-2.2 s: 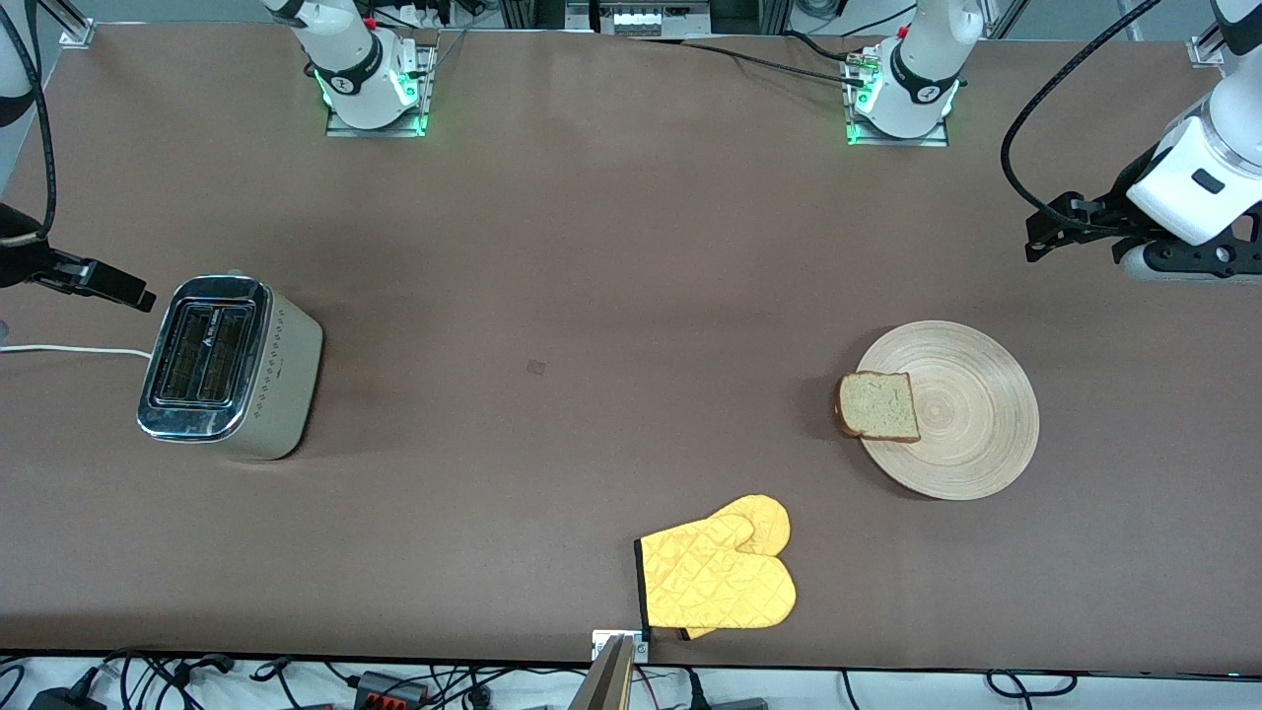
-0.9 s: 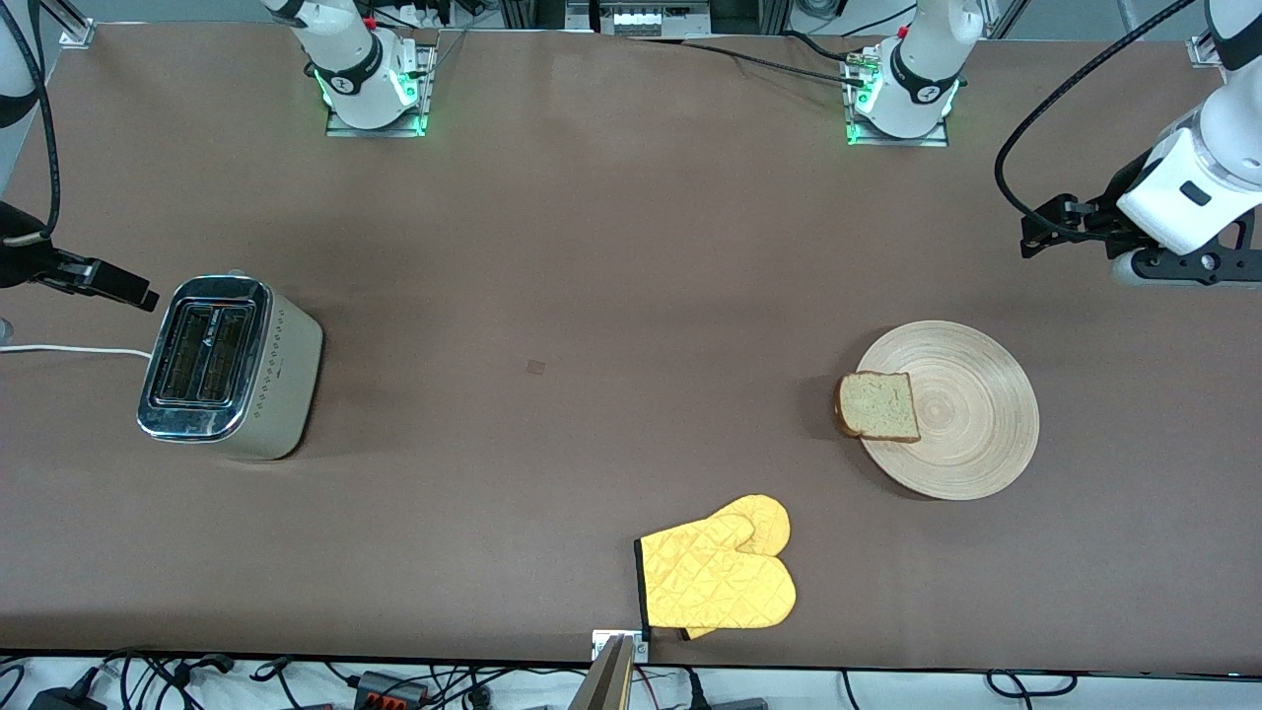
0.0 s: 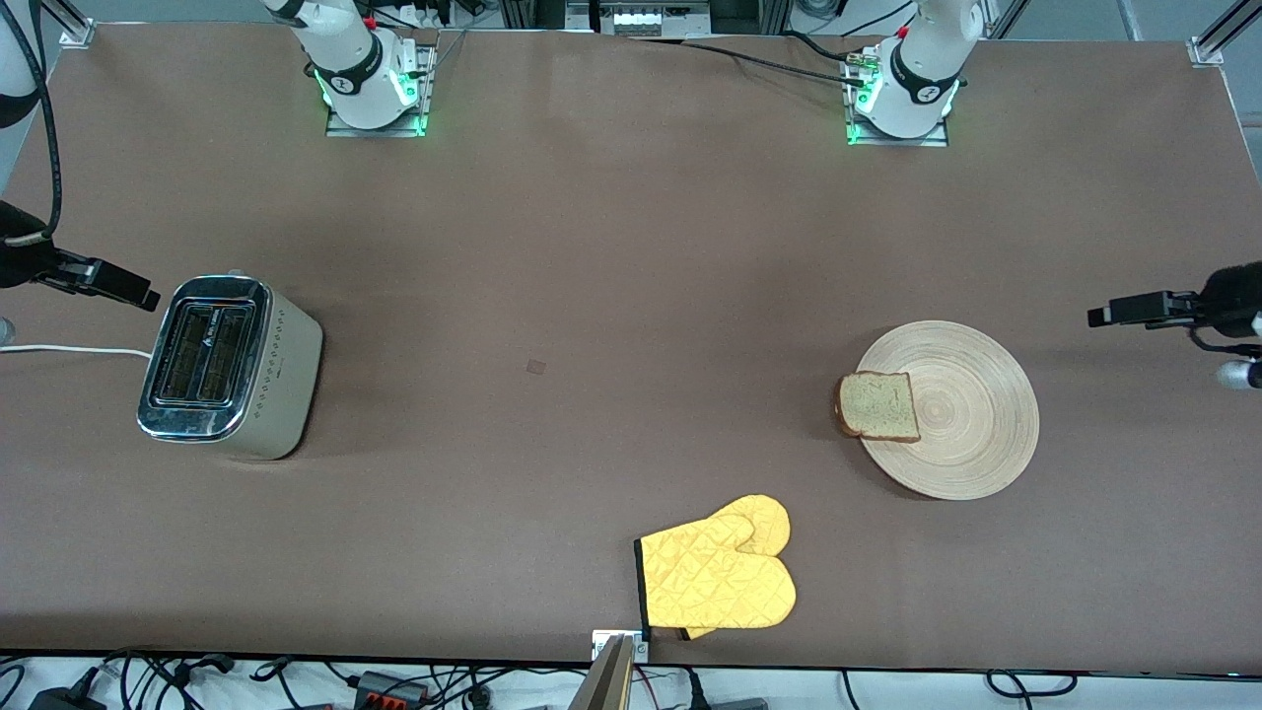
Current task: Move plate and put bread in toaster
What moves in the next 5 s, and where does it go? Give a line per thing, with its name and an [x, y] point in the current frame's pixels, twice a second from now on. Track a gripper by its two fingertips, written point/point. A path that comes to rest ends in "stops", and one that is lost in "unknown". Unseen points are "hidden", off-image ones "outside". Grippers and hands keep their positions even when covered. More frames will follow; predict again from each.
round wooden plate: [946, 408] [946, 408] [946, 408] [946, 408] [919, 410] [874, 411] [724, 386] [604, 368] [556, 350] stops
slice of bread: [877, 406] [877, 406] [877, 406] [877, 406] [848, 406] [801, 404] [653, 369] [537, 353] [492, 336] stops
robot's left gripper: [1091, 319]/[1142, 323] [1093, 357]/[1112, 371] [1053, 393]/[1059, 402] [1014, 399]/[1017, 403] [1002, 400]/[1003, 401] [934, 405]/[935, 406] [799, 386]/[800, 388] [659, 368]/[661, 370] [617, 353]/[620, 354] [610, 353]/[626, 361] [697, 362]/[722, 383]
robot's right gripper: [81, 287]/[153, 303] [81, 287]/[153, 303] [81, 287]/[153, 303] [81, 287]/[153, 303] [81, 287]/[153, 303] [81, 287]/[153, 303] [81, 287]/[153, 303] [81, 286]/[152, 301] [82, 286]/[153, 301] [92, 280]/[163, 296] [152, 284]/[210, 307]

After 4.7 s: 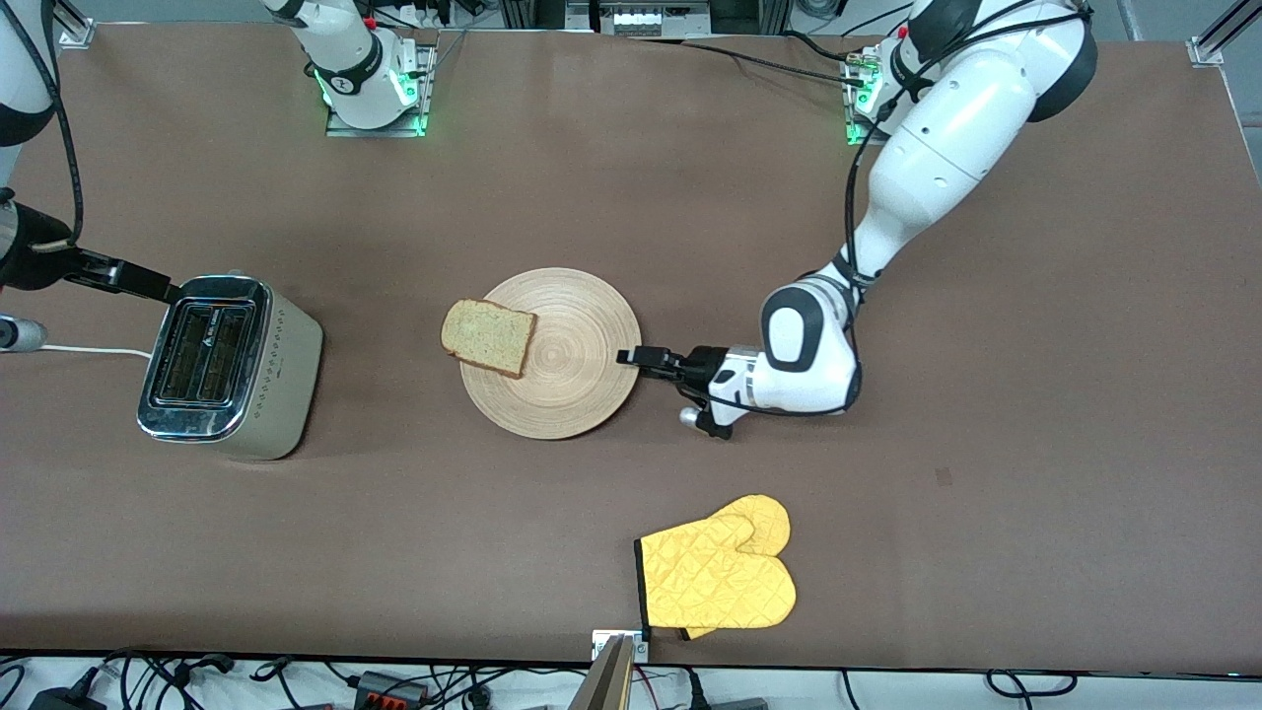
robot's left gripper: [620, 357]/[641, 368] [762, 360]/[790, 388] [857, 359]/[902, 391] [968, 343]/[1039, 365] [1062, 301]/[1147, 311] [1052, 246]/[1134, 254] [1054, 247]/[1136, 255] [1053, 247]/[1134, 254] [1053, 246]/[1135, 254] [1056, 232]/[1139, 240] [1059, 218]/[1142, 226]
robot's right gripper: [106, 281]/[174, 296] [172, 286]/[229, 308] [301, 321]/[356, 333] [361, 348]/[407, 353] [398, 335]/[439, 335] [411, 336]/[447, 331] [421, 336]/[457, 333] [434, 338]/[468, 333] [449, 340]/[465, 338] [452, 340]/[464, 338] [450, 345]/[454, 345]

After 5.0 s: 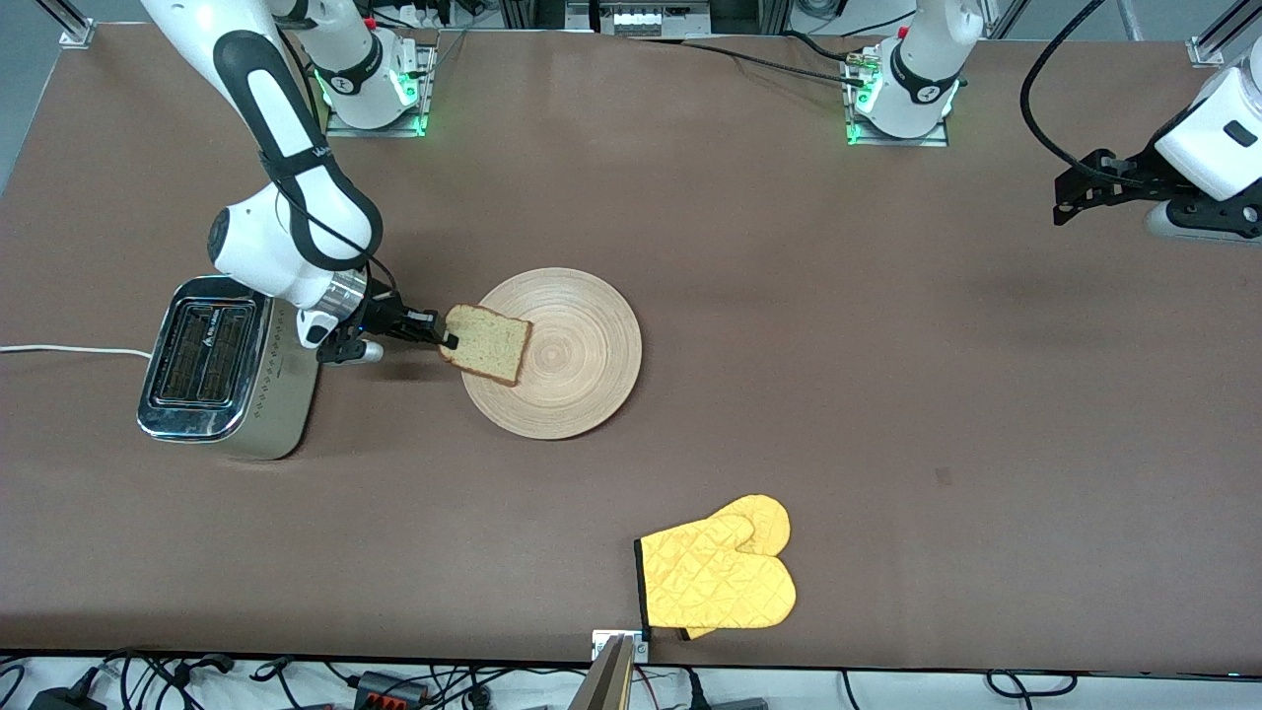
slice of bread: [487, 343] [440, 353] [329, 315] [189, 278] [162, 306] [174, 335] [185, 350] [192, 358] [203, 357] stops
robot's left gripper: [1059, 218]/[1142, 226] [1057, 216]/[1140, 224] [1053, 216]/[1136, 224] [1050, 229]/[1133, 238] [1043, 268]/[1126, 277] [1044, 281]/[1127, 289] [1047, 281]/[1130, 290] [1047, 282]/[1129, 290] [1054, 286]/[1139, 295] [1050, 286]/[1135, 295] [1048, 269]/[1132, 279]
robot's right gripper: [451, 344]/[455, 344] [416, 355]/[419, 355] [306, 330]/[310, 329] [143, 281]/[149, 281] [120, 315]/[127, 315] [138, 348]/[145, 348] [152, 358]/[158, 358] [162, 375]/[168, 375] [142, 379]/[190, 376] [49, 346]/[134, 342] [55, 354]/[141, 347]

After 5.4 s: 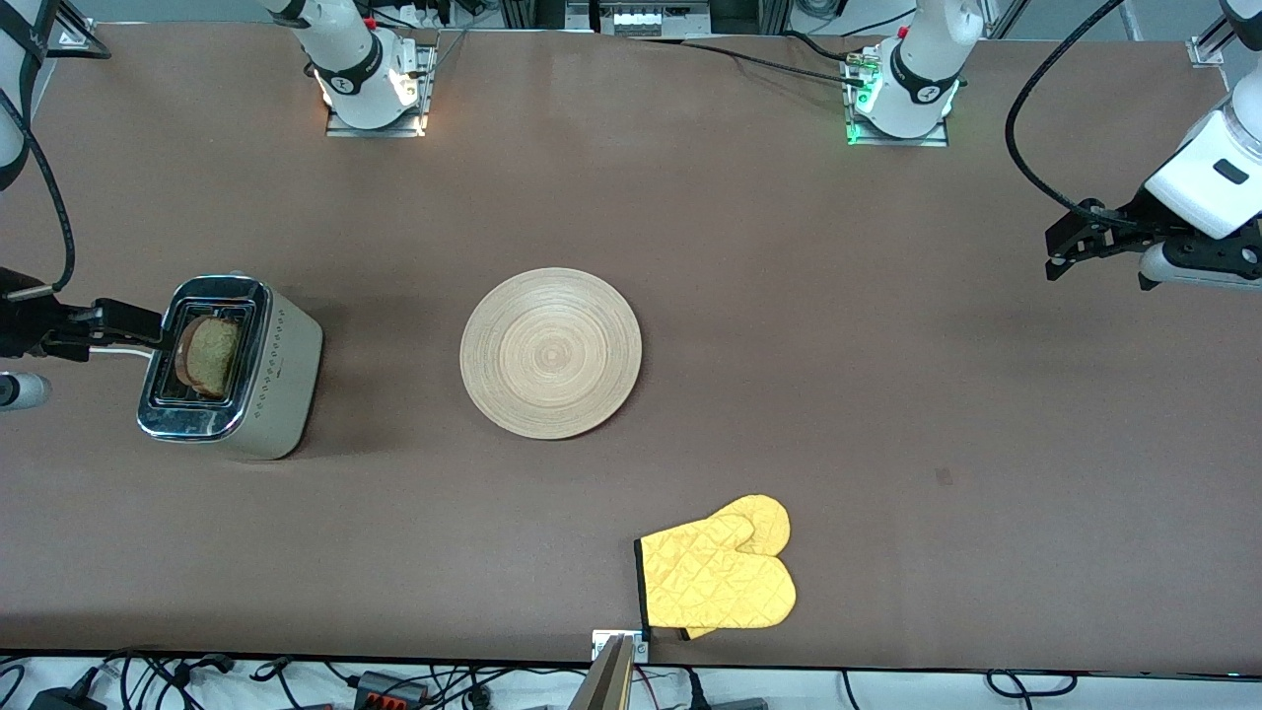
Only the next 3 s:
robot's right gripper: [91, 352]/[168, 343] [99, 339]/[175, 337] [64, 273]/[142, 276] [70, 268]/[148, 270] [74, 274]/[150, 277] stops

